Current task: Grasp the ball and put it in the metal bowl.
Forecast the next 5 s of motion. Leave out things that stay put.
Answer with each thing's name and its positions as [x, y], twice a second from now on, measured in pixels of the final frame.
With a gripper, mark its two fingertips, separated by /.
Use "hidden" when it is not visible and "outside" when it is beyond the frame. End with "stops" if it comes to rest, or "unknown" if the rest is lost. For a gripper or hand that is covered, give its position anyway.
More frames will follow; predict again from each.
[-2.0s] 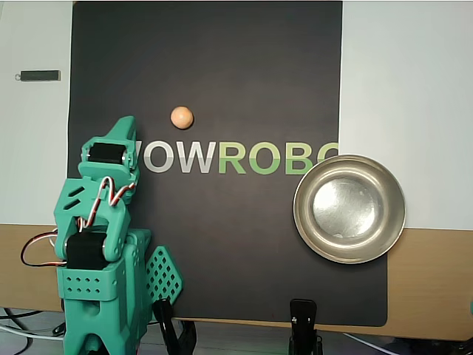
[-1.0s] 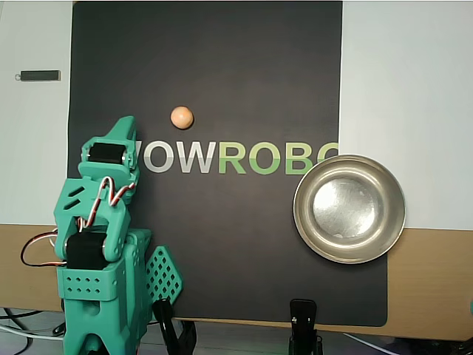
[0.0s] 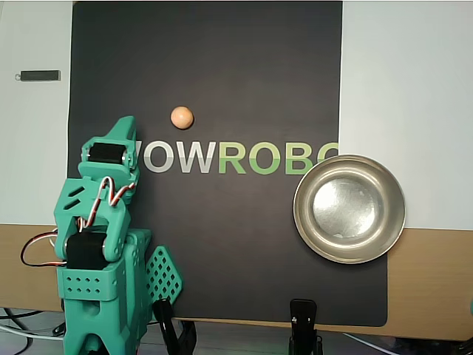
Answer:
teal robot gripper: [131, 117]/[132, 123] [121, 117]/[123, 123] [120, 117]/[123, 123] [120, 117]/[123, 123] [110, 124]/[111, 130] [99, 130]/[99, 136] [105, 126]/[105, 132] [122, 113]/[122, 119] [129, 112]/[128, 118] [133, 113]/[132, 119] [137, 114]/[135, 120]

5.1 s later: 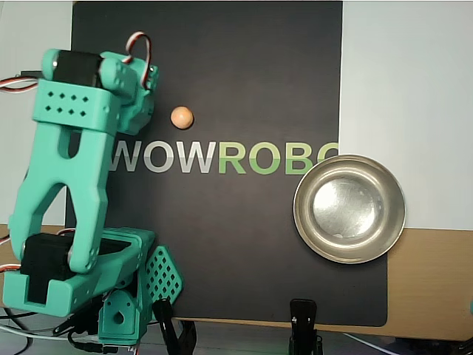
teal robot gripper: [137, 115]/[136, 121] [146, 118]/[144, 124] [154, 121]/[152, 127] [167, 123]/[164, 128] [177, 120]/[174, 126] [177, 120]/[174, 126] [176, 122]/[173, 128] [177, 120]/[172, 129] [181, 111]/[172, 129] [184, 105]/[172, 129] [185, 104]/[172, 131]

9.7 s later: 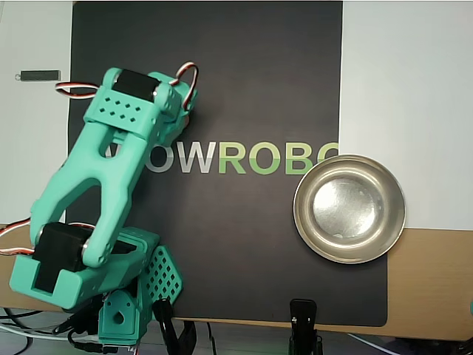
small orange ball: [178, 118] [178, 119] [178, 119] [177, 121] [176, 121] [176, 122] [176, 121] [178, 115] [178, 110] [183, 109] hidden
teal robot gripper: [183, 104]/[170, 132] [181, 104]/[169, 131] [179, 103]/[167, 131] [182, 106]/[171, 132] [181, 110]/[171, 132] [180, 112]/[171, 132] [181, 111]/[171, 130] [183, 105]/[173, 125] [182, 100]/[173, 120] [188, 99]/[178, 118] [211, 109]/[199, 127]

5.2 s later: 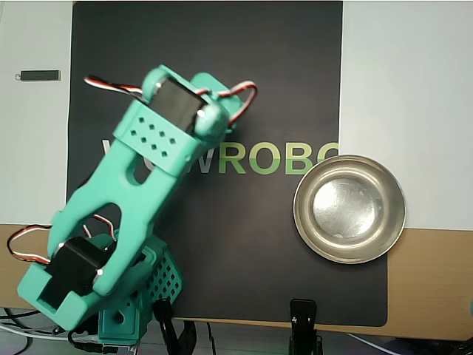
teal robot gripper: [224, 116]/[211, 133] [262, 141]/[245, 156] [308, 152]/[290, 165] [330, 184]/[310, 194] [340, 191]/[319, 200] [345, 196]/[325, 204] [350, 203]/[330, 209] [351, 206]/[330, 213] [351, 208]/[330, 215] [354, 209]/[331, 215] [360, 207]/[333, 215]

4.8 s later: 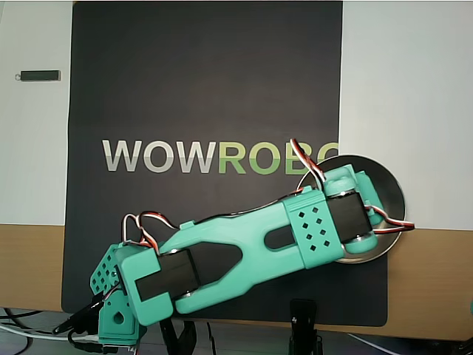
teal robot gripper: [358, 208]/[333, 215] [362, 206]/[333, 215] [365, 205]/[336, 214] [319, 162]/[293, 177] [274, 119]/[251, 140] [208, 88]/[192, 115] [145, 81]/[138, 109] [136, 85]/[132, 111] [130, 93]/[128, 120] [126, 95]/[127, 126] [130, 100]/[131, 125]

